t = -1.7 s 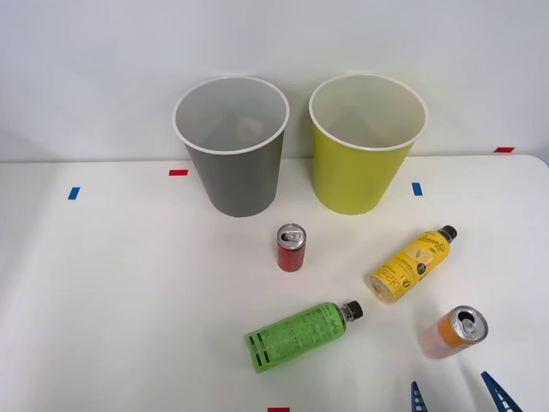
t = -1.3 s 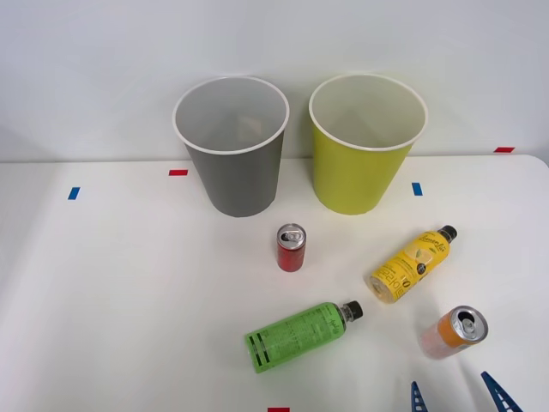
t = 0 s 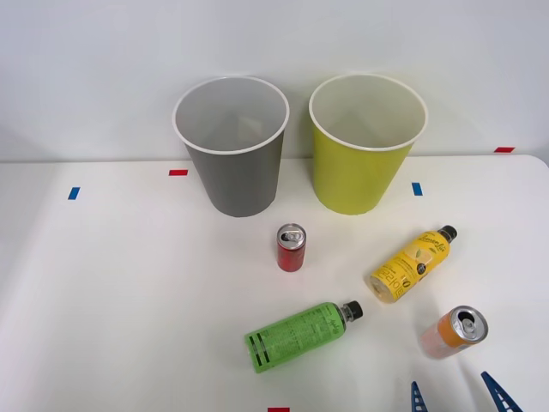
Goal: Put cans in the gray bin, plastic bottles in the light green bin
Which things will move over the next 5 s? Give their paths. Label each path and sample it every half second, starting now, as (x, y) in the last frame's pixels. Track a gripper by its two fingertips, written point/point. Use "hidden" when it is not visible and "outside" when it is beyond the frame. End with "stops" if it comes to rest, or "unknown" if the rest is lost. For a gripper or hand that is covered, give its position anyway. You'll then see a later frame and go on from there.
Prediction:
orange and pink can: (453, 332) (453, 332) (453, 332) (453, 332) (453, 332) (453, 332) (453, 332) (454, 330) (453, 330) (450, 333) (443, 307)
robot's right gripper: (418, 386)/(482, 377) (418, 386)/(482, 377) (418, 386)/(482, 377) (418, 386)/(482, 377) (418, 369)/(480, 369) (422, 336)/(486, 332) (419, 324)/(483, 320) (426, 317)/(482, 316) (447, 309)/(454, 308) (445, 311)/(448, 311) (439, 286)/(442, 286)

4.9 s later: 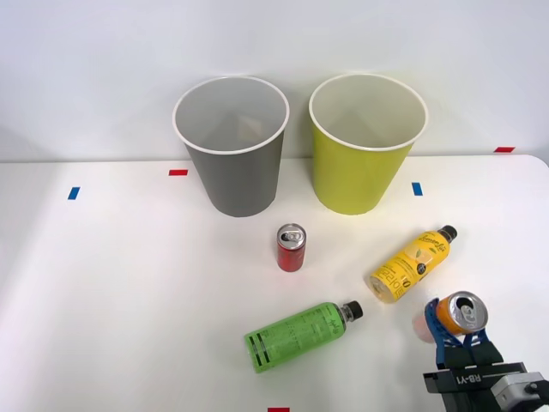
orange and pink can: (449, 318) (421, 267) (390, 210) (347, 143) (293, 73) (263, 51) (234, 43) (219, 57) (225, 161) (224, 167) (225, 169)
robot's right gripper: (445, 297)/(448, 296) (429, 250)/(432, 250) (384, 193)/(386, 193) (346, 114)/(349, 113) (283, 45)/(286, 45) (251, 15)/(253, 14) (224, 16)/(227, 15) (202, 28)/(215, 25) (187, 43)/(245, 24) (249, 111)/(304, 92) (346, 186)/(403, 168)

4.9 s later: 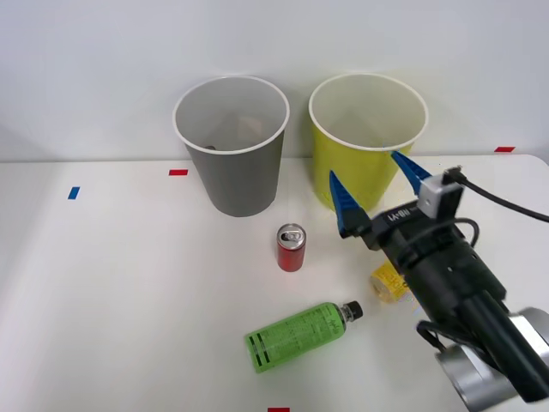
orange and pink can: (225, 169) (225, 170) (226, 164) (241, 161) hidden hidden hidden hidden hidden hidden hidden
robot's right gripper: (336, 175)/(393, 158) (389, 254)/(448, 243) (427, 286)/(488, 284) (435, 295)/(497, 296) (438, 301)/(503, 305) (435, 335)/(508, 334) (432, 370)/(507, 370) (426, 376)/(500, 372) stops

